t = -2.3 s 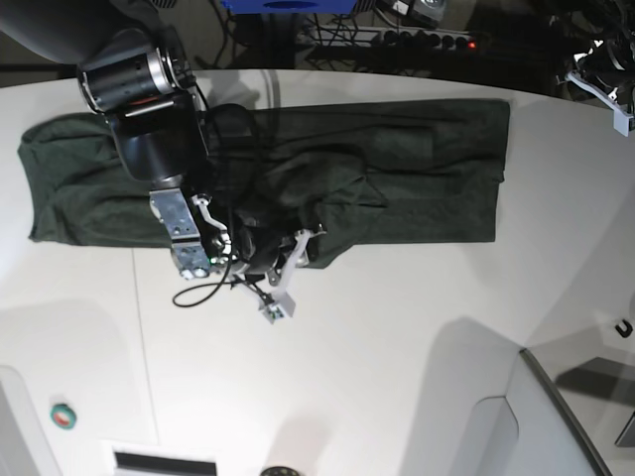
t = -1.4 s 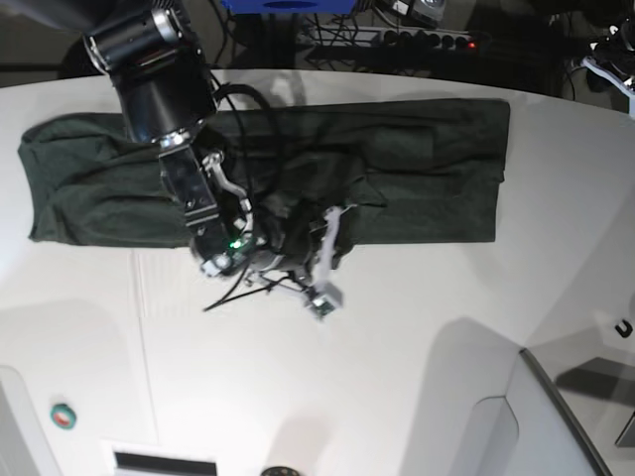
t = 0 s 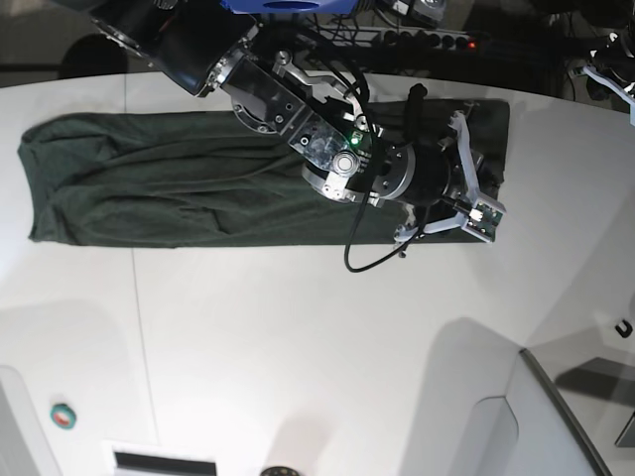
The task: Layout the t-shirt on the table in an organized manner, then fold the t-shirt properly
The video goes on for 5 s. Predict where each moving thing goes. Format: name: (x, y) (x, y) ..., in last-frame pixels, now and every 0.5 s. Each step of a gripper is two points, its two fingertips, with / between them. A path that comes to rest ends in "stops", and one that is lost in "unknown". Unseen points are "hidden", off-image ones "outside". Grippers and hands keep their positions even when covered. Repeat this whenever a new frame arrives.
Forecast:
dark green t-shirt: (270, 176) (270, 176) (270, 176) (270, 176) (270, 176) (270, 176) (270, 176) (270, 176) (268, 176) (292, 179) (320, 184)
robot's left gripper: (592, 95)/(592, 95) (592, 96)/(592, 96) (592, 106)/(592, 106) (593, 106)/(593, 106) (593, 107)/(593, 107) (594, 120)/(590, 120) (556, 170)/(511, 178) (509, 179)/(468, 188) (478, 184)/(455, 188) (468, 186)/(465, 186) (538, 208)/(534, 207)
robot's right gripper: (503, 181)/(492, 201) (300, 306)/(274, 318) (80, 238)/(80, 238) (50, 235)/(50, 235) (53, 231)/(52, 231) (11, 252)/(10, 252) (40, 217)/(39, 217) (65, 220)/(64, 220) stops

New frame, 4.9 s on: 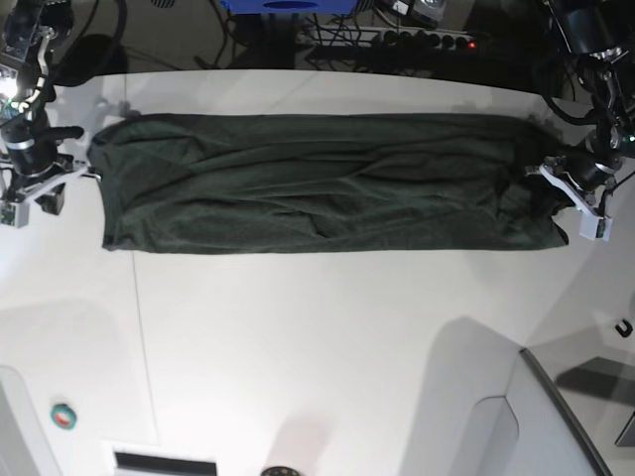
dark green t-shirt: (324, 183) (302, 184) (282, 184) (274, 185) (268, 185) (267, 185) (264, 185) (258, 184) stops
robot's left gripper: (537, 208)/(534, 208) (474, 207)/(470, 206) (403, 221)/(398, 220) (366, 217)/(361, 216) (328, 224)/(323, 223) (325, 221)/(320, 220) (320, 219)/(314, 218) (281, 228)/(263, 221) (459, 254)/(437, 254) (628, 139)/(628, 139) outside
robot's right gripper: (62, 219)/(62, 219) (61, 219)/(61, 219) (61, 219)/(60, 219) (60, 219)/(60, 219) (60, 219)/(59, 219) (60, 219)/(60, 219) (61, 219)/(61, 219) (62, 219)/(61, 219) (142, 207)/(142, 207) (325, 135)/(305, 147) (361, 140)/(338, 154)

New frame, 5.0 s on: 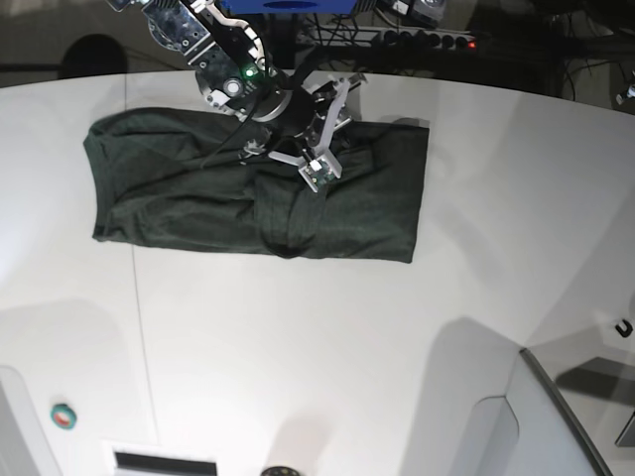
robot's left gripper: outside outside outside outside (626, 108)/(626, 108) (625, 113)/(625, 113) (631, 106)/(631, 106) (627, 110)/(627, 110) stops
robot's right gripper: (361, 140)/(338, 154) (368, 143)/(337, 162) (364, 157)/(337, 173) (334, 165)/(331, 166) (325, 163)/(324, 164) (340, 163)/(319, 172) (351, 168)/(331, 176) (340, 170)/(333, 173) (329, 161)/(328, 162) (307, 165)/(306, 165) (267, 170)/(266, 171)

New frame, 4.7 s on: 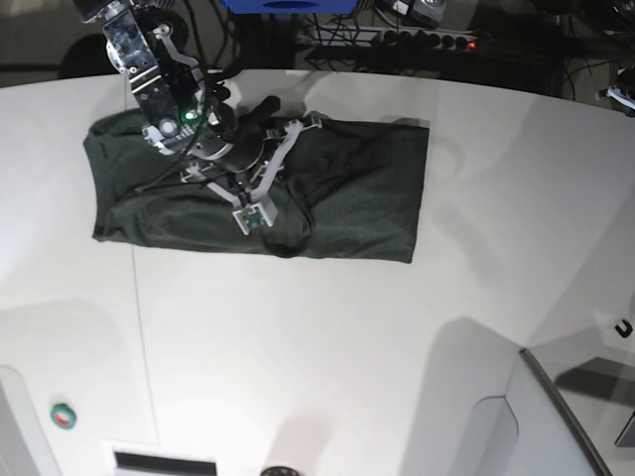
dark green t-shirt: (258, 184) (258, 184) (258, 184) (258, 184) (258, 184) (258, 184) (258, 184) (256, 185) (251, 186) (247, 188) (244, 188)
robot's left gripper: (627, 110)/(627, 110) (628, 115)/(628, 115) (628, 115)/(628, 115) (628, 114)/(628, 114) (627, 114)/(627, 114) (587, 125)/(587, 125) (528, 176)/(514, 174) (444, 192)/(430, 189) (414, 201)/(400, 197) (406, 204)/(392, 200) (389, 207)/(376, 202)
robot's right gripper: (294, 175)/(293, 176) (269, 164)/(268, 165) (274, 160)/(257, 164) (296, 139)/(296, 139) (229, 182)/(222, 183) (75, 204)/(35, 194) (84, 186)/(49, 173) (124, 189)/(90, 179) (161, 184)/(129, 179) (172, 185)/(139, 182) (168, 182)/(150, 181)

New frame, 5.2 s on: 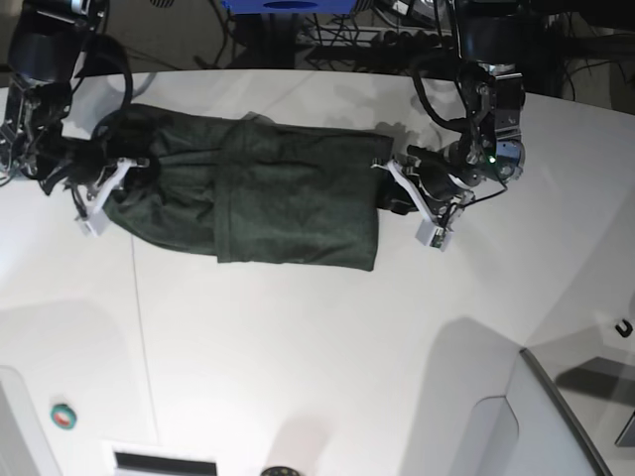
dark green t-shirt: (245, 188) (249, 200) (281, 201) (291, 199) (297, 198) (304, 197) (308, 196) (312, 196) stops
robot's left gripper: (390, 208)/(377, 203) (389, 214)/(375, 209) (378, 223)/(364, 218) (362, 219)/(348, 213) (366, 222)/(353, 216) (417, 209)/(403, 202) (532, 118)/(518, 116) (536, 115)/(522, 113) stops
robot's right gripper: (160, 181)/(157, 181) (155, 221)/(152, 222) (226, 234)/(222, 235) (282, 220)/(279, 221) (314, 209)/(311, 211) (329, 202)/(326, 203) (332, 204)/(329, 206) (366, 185)/(331, 199) (407, 166)/(373, 186) (411, 184)/(374, 203) (266, 196)/(266, 196)

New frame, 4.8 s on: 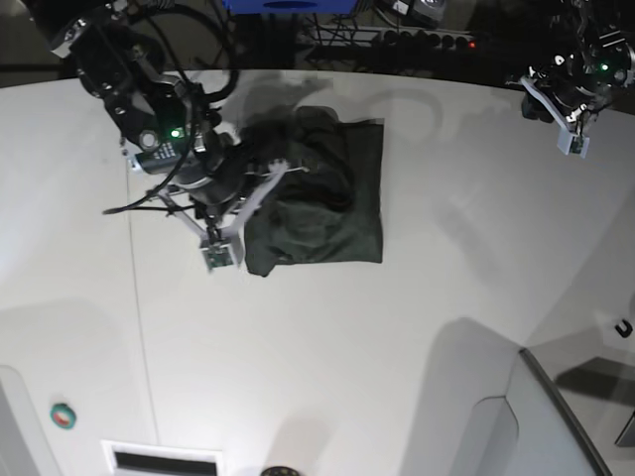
robot's right gripper: (265, 209)/(262, 210) (267, 205)/(267, 205) (296, 220)/(295, 220) (352, 246)/(352, 246) (362, 227)/(361, 228) (314, 179)/(314, 179) (376, 160)/(376, 160) (370, 133)/(347, 145) (371, 131)/(341, 148) (362, 139)/(356, 142) (380, 137)/(379, 138)

